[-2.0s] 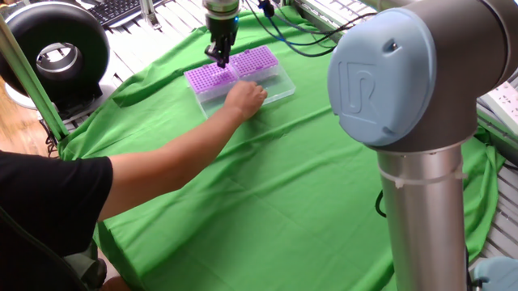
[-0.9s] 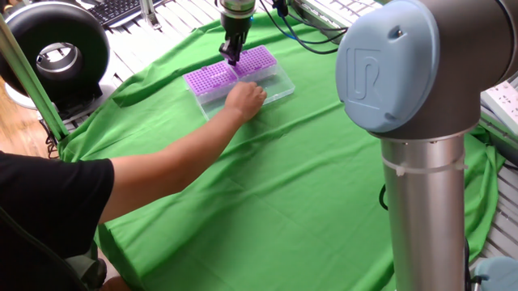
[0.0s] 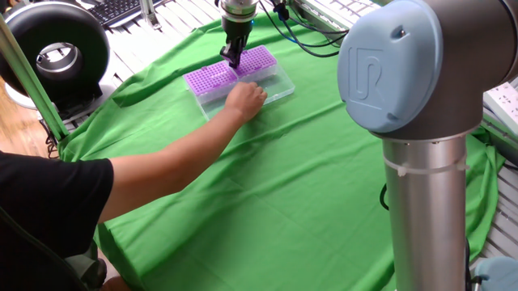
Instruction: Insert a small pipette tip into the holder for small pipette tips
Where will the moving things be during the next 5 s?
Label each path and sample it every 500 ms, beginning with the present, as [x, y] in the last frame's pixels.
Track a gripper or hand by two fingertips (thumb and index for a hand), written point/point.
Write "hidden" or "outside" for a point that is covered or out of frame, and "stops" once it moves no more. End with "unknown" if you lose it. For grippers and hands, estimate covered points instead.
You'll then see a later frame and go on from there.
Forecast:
small clear pipette tip: [236, 70] [236, 70] [236, 66] [235, 61] [228, 62] [216, 66] [208, 71] [208, 74] [210, 76] stops
gripper: [232, 68]/[235, 64] [234, 67]/[235, 66] [236, 63]/[236, 63] [235, 57]/[235, 57] [222, 56]/[222, 56] [209, 63]/[209, 62] [205, 67]/[205, 67] [205, 70]/[206, 70] [208, 72]/[208, 72] stops

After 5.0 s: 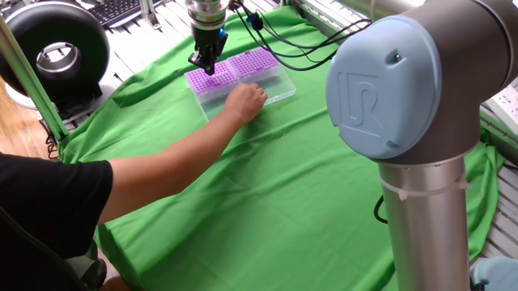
small clear pipette tip: [238, 63] [238, 63] [238, 63] [238, 63] [237, 64] [237, 64] [237, 64] [237, 64] [237, 62] [237, 57] [228, 57]
gripper: [209, 74]/[210, 74] [210, 78]/[215, 73] [215, 75]/[219, 70] [226, 66]/[230, 60] [235, 59]/[238, 54] [236, 59]/[239, 53] [235, 60]/[238, 55] [234, 61]/[237, 56] [234, 61]/[235, 59] [237, 54]/[238, 53] [228, 51]/[229, 50]

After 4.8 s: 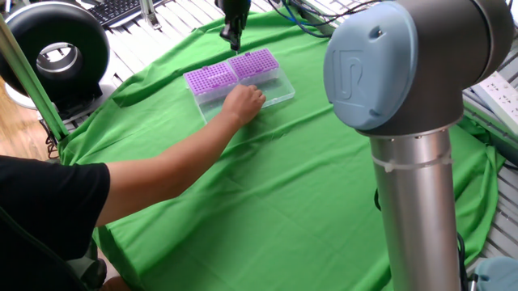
clear tip box with purple rack: [215, 91] [215, 91] [215, 91] [213, 91] [212, 91] [211, 91] [211, 91] [211, 91] [210, 92] [216, 103] [219, 108]
small clear pipette tip: [213, 83] [213, 83] [213, 83] [211, 83] [210, 82] [210, 82] [209, 82] [209, 82] [208, 84] [211, 96] [213, 101]
small clear pipette tip: [236, 54] [217, 62] [205, 69] [202, 73] [201, 76] [202, 77] [203, 79] [204, 81] [203, 83] [206, 96] [208, 101]
human hand: [240, 86]/[253, 86] [240, 86]/[253, 86] [240, 86]/[253, 86] [238, 86]/[251, 85] [237, 86]/[250, 85] [236, 86]/[249, 85] [236, 86]/[249, 85] [234, 86]/[248, 86] [233, 87]/[247, 87] [237, 91]/[250, 91] [220, 120]/[233, 120]
gripper: [234, 50]/[235, 49] [216, 55]/[216, 54] [201, 66]/[202, 65] [198, 69]/[199, 68] [198, 71]/[199, 71] [200, 73]/[201, 72] [200, 74]/[201, 73] [199, 78]/[205, 72] [204, 77]/[208, 73] [224, 66]/[225, 65] [248, 61]/[248, 60]

